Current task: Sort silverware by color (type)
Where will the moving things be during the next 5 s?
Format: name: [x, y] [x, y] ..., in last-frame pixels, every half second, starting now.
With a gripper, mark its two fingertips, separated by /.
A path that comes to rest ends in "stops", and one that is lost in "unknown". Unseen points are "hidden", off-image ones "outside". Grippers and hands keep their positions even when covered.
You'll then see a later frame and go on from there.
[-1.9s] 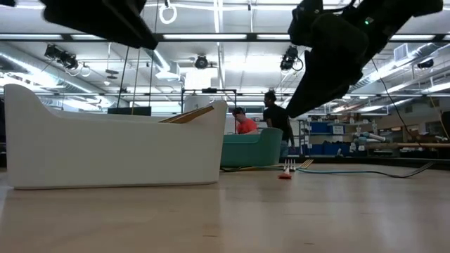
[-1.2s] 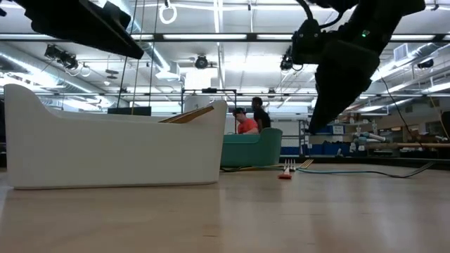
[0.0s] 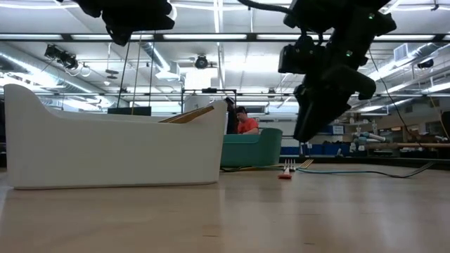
red-handled fork: [287, 170] [287, 170] [287, 170] [287, 170] [289, 170] [290, 169] [290, 168] [287, 160] [277, 140] [266, 122] [257, 122]
robot's left gripper: [173, 24]/[171, 9] [174, 30]/[172, 16] [150, 30]/[143, 15] [103, 0]/outside [103, 1]/outside [103, 1]/outside [103, 1]/outside [104, 2]/outside [110, 9]/outside [99, 41]/[80, 26] [99, 84]/[85, 85]
robot's right gripper: [301, 141]/[297, 139] [286, 136]/[281, 135] [287, 155]/[276, 151] [296, 174]/[283, 171] [299, 178]/[291, 177] [298, 174]/[296, 174] [294, 169]/[293, 169] [295, 165]/[294, 165] [277, 134]/[276, 134] [265, 122]/[265, 122] [253, 122]/[253, 122]

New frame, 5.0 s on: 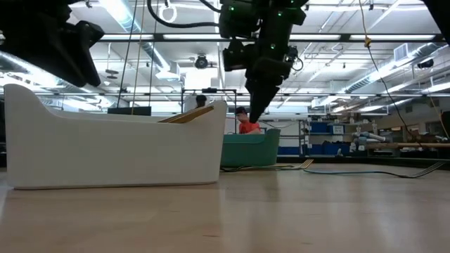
red-handled fork: [257, 122] [234, 105] [210, 89] [200, 79] [195, 75] [186, 70] [176, 59] [167, 52] [160, 44] [157, 39] [165, 53]
robot's left gripper: [99, 84]/[85, 85] [97, 93]/[87, 98] [100, 98]/[91, 106] [111, 88]/[105, 95] [108, 95]/[102, 101] [109, 99]/[105, 104] [111, 97]/[107, 101] [115, 90]/[112, 93] [128, 88]/[125, 88] [142, 70]/[142, 67] [148, 52]/[148, 47]
robot's right gripper: [253, 122]/[253, 122] [232, 99]/[232, 99] [219, 93]/[220, 93] [206, 82]/[206, 82] [201, 78]/[201, 78] [187, 71]/[188, 72] [176, 61]/[177, 61] [169, 54]/[170, 54] [161, 42]/[161, 42] [157, 37]/[157, 37] [169, 59]/[170, 59]

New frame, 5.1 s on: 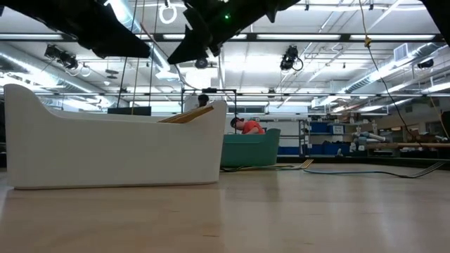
red-handled fork: [167, 56] [176, 71] [179, 76] [179, 72] [179, 71] [179, 71] [174, 83] [161, 98] [158, 104] [154, 112] [152, 121]
robot's left gripper: [149, 54]/[149, 49] [159, 55]/[157, 60] [177, 71]/[170, 83] [186, 63]/[179, 76] [186, 64]/[179, 76] [181, 71]/[181, 72] [173, 81]/[173, 81] [158, 103]/[158, 103] [154, 112]/[154, 112] [149, 116]/[149, 116] [147, 129]/[147, 130]
robot's right gripper: [171, 60]/[171, 61] [186, 79]/[187, 79] [186, 80]/[186, 81] [185, 76]/[185, 77] [182, 71]/[182, 72] [182, 72]/[182, 72] [182, 73]/[185, 78] [190, 78]/[193, 85] [208, 74]/[211, 80] [211, 76]/[213, 82] [212, 75]/[214, 81]

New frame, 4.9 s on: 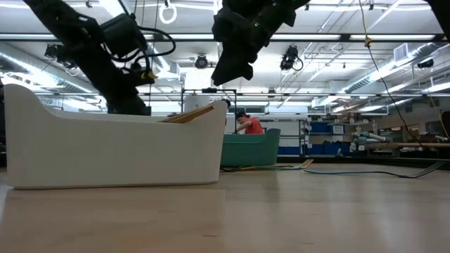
blue-handled fork: [373, 172] [373, 172] [373, 172] [373, 172] [373, 172] [373, 172] [373, 172] [373, 172] [365, 170] [346, 164] [289, 141]
robot's left gripper: [146, 128]/[146, 128] [140, 139]/[140, 140] [145, 134]/[148, 137] [156, 123]/[159, 126] [175, 96]/[178, 97] [181, 81]/[182, 80] [180, 77]/[180, 76] [180, 77]/[180, 76] [182, 69]/[181, 68] [183, 62]/[180, 61] [179, 68]/[177, 66]
robot's right gripper: [213, 77]/[216, 83] [213, 75]/[215, 81] [223, 93]/[225, 98] [232, 103]/[234, 106] [254, 122]/[256, 123] [296, 147]/[295, 146] [345, 161]/[342, 160] [379, 178]/[375, 177] [381, 179]/[381, 179] [350, 169]/[350, 169] [300, 149]/[300, 149]

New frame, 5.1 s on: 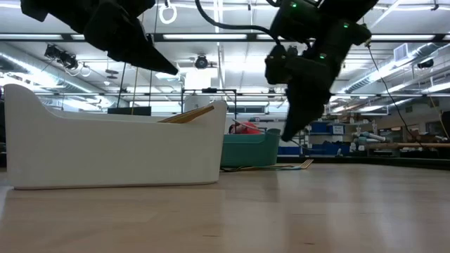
blue-handled fork: [276, 135] [236, 104] [231, 115] [233, 133] hidden hidden hidden hidden hidden hidden hidden
robot's left gripper: [177, 72]/[175, 70] [170, 79]/[168, 76] [170, 78]/[168, 75] [170, 78]/[168, 76] [170, 78]/[168, 76] [169, 80]/[166, 77] [169, 80]/[166, 77] [171, 68]/[169, 64] [166, 65]/[163, 61] [164, 67]/[161, 64] [161, 71]/[157, 68]
robot's right gripper: [288, 142]/[288, 142] [239, 108]/[239, 108] [235, 115]/[235, 115] [237, 137]/[237, 137] [236, 142]/[238, 143] [233, 121]/[234, 123] [244, 134]/[242, 135] [244, 162]/[242, 161] [253, 166]/[252, 163] [254, 166]/[252, 164] [256, 159]/[254, 157]

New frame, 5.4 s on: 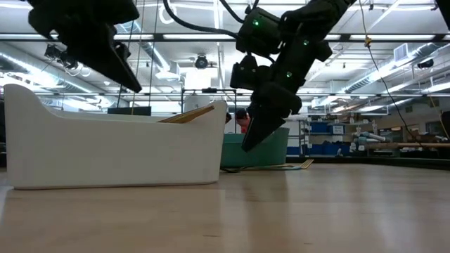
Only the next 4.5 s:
blue-handled fork: [257, 167] [258, 168] [258, 168] [260, 168] [271, 168] [282, 151] [267, 136] [246, 116] [235, 112] [236, 117]
robot's left gripper: [140, 90]/[134, 86] [135, 83]/[127, 78] [135, 83]/[127, 79] [134, 84]/[127, 79] [134, 85]/[125, 80] [134, 85]/[125, 80] [134, 85]/[125, 80] [134, 85]/[125, 80] [131, 88]/[122, 84] [130, 89]/[121, 85]
robot's right gripper: [244, 149]/[244, 148] [240, 145]/[241, 145] [248, 160]/[247, 159] [254, 175]/[251, 173] [262, 174]/[261, 174] [273, 154]/[273, 154] [260, 139]/[261, 139] [232, 112]/[232, 112] [224, 107]/[225, 107] [229, 116]/[229, 116]

